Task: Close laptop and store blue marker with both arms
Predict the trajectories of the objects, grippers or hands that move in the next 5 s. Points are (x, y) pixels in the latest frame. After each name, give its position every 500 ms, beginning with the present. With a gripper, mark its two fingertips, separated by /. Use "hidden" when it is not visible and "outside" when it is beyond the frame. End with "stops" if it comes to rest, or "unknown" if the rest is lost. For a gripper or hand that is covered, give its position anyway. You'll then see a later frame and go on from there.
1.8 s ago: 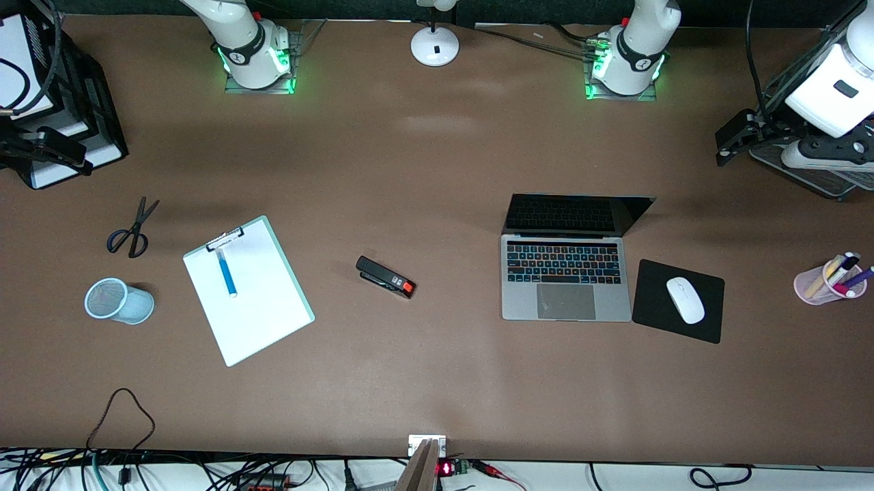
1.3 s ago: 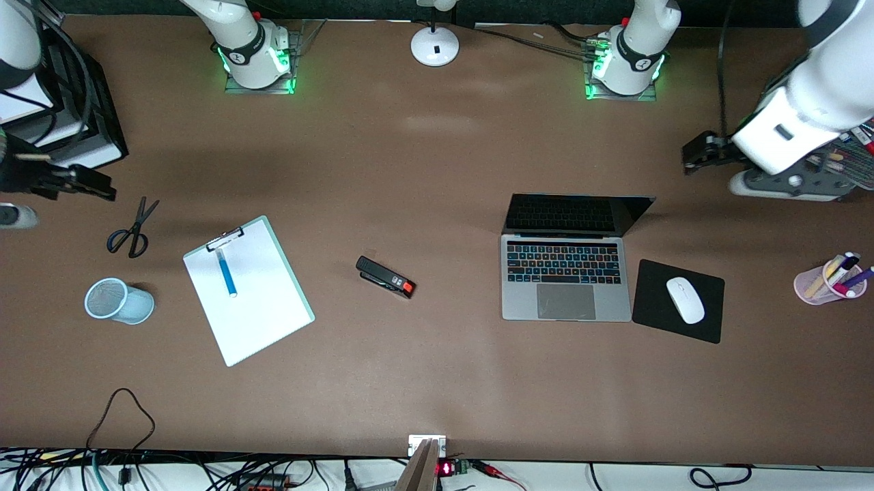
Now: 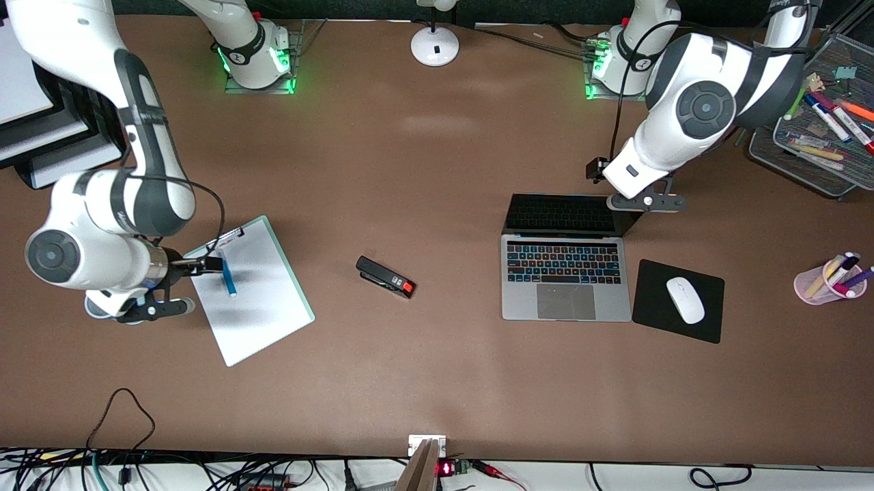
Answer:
silver laptop: (569, 256) (569, 256) (568, 259) (567, 269) (568, 275) stops
blue marker: (225, 273) (225, 273) (225, 273) (225, 273) (225, 273) (225, 273) (225, 273) (225, 273) (225, 273) (225, 273) (207, 285)
robot's left gripper: (596, 179)/(638, 181) (591, 182)/(632, 183) (585, 194)/(625, 196) (577, 215)/(616, 217) (563, 248)/(600, 250) (553, 271)/(587, 272) (555, 281)/(589, 282) (570, 292)/(606, 292) (609, 288)/(649, 288) (646, 263)/(692, 263) (682, 223)/(735, 222)
robot's right gripper: (176, 274)/(217, 269) (189, 285)/(227, 277) (197, 286)/(233, 275) (206, 285)/(233, 275) (210, 285)/(232, 277) (214, 290)/(233, 283) (220, 293)/(236, 287) (223, 292)/(236, 287) (225, 292)/(235, 288) (226, 293)/(233, 290) (219, 304)/(226, 300)

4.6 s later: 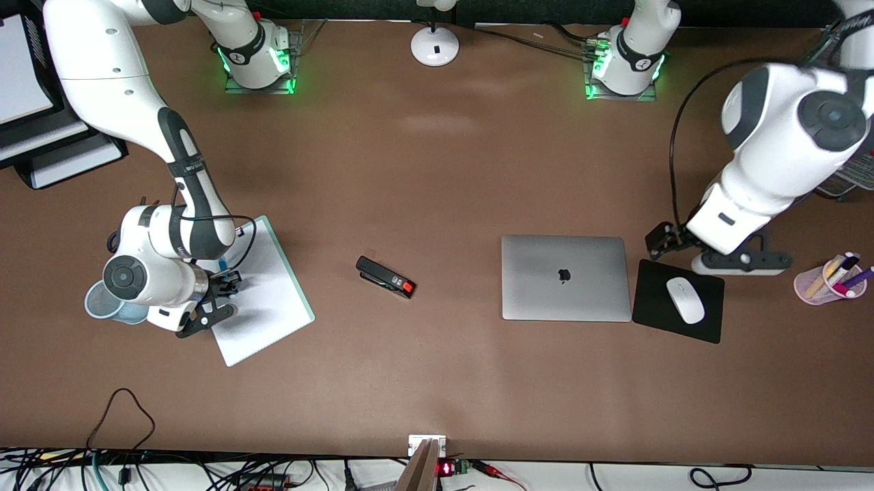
blue marker: (225, 273) (202, 288) (179, 303) (140, 303) (112, 276) (94, 271) (90, 274) (90, 276) (91, 279) (95, 281) (99, 283)
robot's left gripper: (651, 256)/(699, 256) (686, 218)/(740, 217) (706, 201)/(762, 198) (708, 182)/(767, 180) (711, 171)/(771, 170) (712, 161)/(770, 161) (704, 160)/(763, 161) stops
robot's right gripper: (226, 293)/(233, 290) (215, 307)/(222, 303) (187, 319)/(194, 313) (153, 310)/(158, 302) (133, 283)/(136, 274) (115, 280)/(118, 271) (110, 284)/(113, 275) (108, 286)/(111, 277) (110, 287)/(113, 279) (114, 287)/(117, 279) (116, 290)/(119, 282)

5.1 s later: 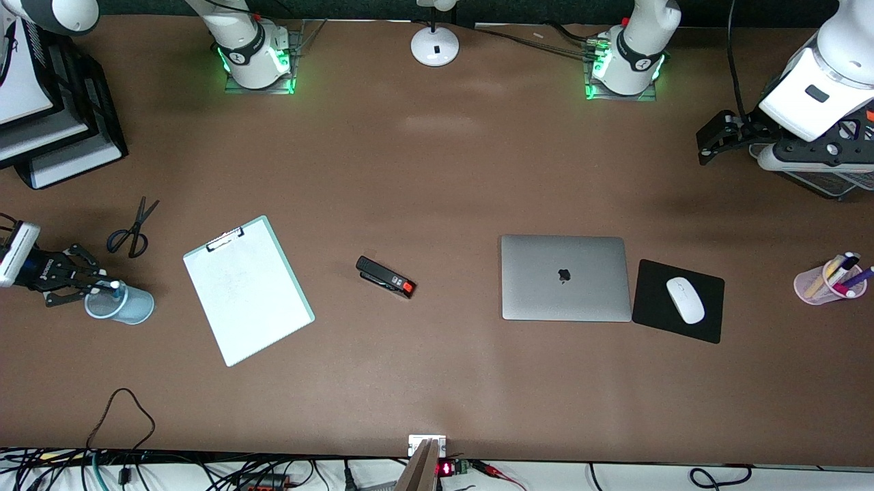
blue marker: (100, 284) (103, 286) (113, 296) (120, 304) stops
robot's right gripper: (117, 290)/(120, 283) (117, 293)/(120, 285) (105, 299)/(115, 277) (72, 287)/(87, 246) (58, 263)/(72, 218) (96, 264)/(114, 220) (102, 240)/(137, 209) (92, 208)/(138, 203) (47, 208)/(99, 207) (38, 182)/(90, 185) (37, 171)/(88, 174)

